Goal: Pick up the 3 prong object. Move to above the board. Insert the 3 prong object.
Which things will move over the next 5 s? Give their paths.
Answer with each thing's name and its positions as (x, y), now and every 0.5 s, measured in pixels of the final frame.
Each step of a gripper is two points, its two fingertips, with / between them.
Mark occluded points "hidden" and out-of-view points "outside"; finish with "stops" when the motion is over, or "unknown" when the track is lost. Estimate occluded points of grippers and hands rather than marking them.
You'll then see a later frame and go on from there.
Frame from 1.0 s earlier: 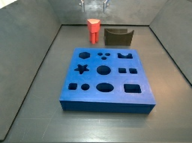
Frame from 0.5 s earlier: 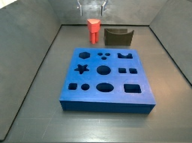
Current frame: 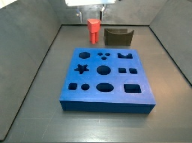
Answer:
red three-prong peg: (94, 30) (94, 30) (93, 30) (95, 28) (100, 23) (107, 16) (112, 6) (108, 1) hidden hidden (90, 2)
gripper: (101, 21)/(83, 23) (99, 29)/(91, 30) (97, 29)/(90, 30) (97, 29)/(89, 30) (102, 24)/(94, 26) (113, 13)/(104, 14) outside outside outside outside outside

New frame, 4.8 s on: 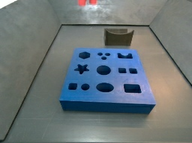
red three-prong peg: (87, 1) (95, 4) (106, 18) (105, 26) (104, 35) (103, 38) (103, 40) (104, 40) (104, 42) (105, 43) (105, 50)
blue board with shaped holes: (107, 81) (107, 81) (107, 81) (107, 81) (107, 81) (107, 81) (107, 81) (107, 81) (108, 84) (109, 85) (109, 85)
gripper: outside outside (114, 17)/(100, 17) (112, 25)/(100, 26) (110, 32)/(100, 34) (109, 35)/(99, 39) (108, 37)/(99, 41) (109, 37)/(100, 41) (109, 38)/(100, 43) (110, 39)/(101, 44) (111, 47)/(102, 51)

